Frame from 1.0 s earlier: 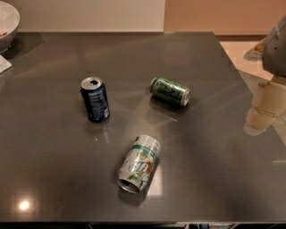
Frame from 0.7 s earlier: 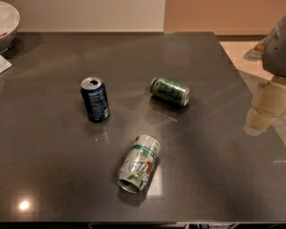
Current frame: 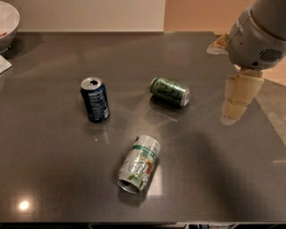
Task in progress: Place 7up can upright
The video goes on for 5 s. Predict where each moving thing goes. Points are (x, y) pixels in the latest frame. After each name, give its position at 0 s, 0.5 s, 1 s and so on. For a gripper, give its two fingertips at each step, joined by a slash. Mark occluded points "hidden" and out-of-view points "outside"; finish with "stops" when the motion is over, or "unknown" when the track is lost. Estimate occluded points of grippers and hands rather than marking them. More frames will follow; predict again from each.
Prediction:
white 7up can: (139, 164) (139, 164) (139, 164) (139, 164) (139, 164) (139, 164) (139, 164) (139, 164) (139, 165) (141, 147) (143, 134)
robot gripper: (207, 51)/(226, 124) (170, 54)/(205, 125) (139, 67)/(192, 135) (119, 94)/(186, 150) (110, 115)/(183, 164) (105, 133)/(182, 176) (101, 150)/(181, 189) (111, 159)/(166, 185) (119, 163)/(152, 180) (124, 143)/(152, 165) (129, 126)/(150, 152)

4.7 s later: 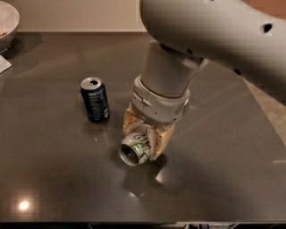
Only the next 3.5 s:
white 7up can: (142, 141) (143, 131) (145, 121) (145, 116) (145, 123) (144, 127) (143, 129) (141, 129)
robot gripper: (125, 136)/(152, 160) (131, 121)/(149, 148) (136, 105)/(146, 136) (141, 97)/(142, 129) (144, 104)/(141, 134) (147, 109)/(141, 138) (147, 111)/(140, 140) (146, 113)/(138, 140)

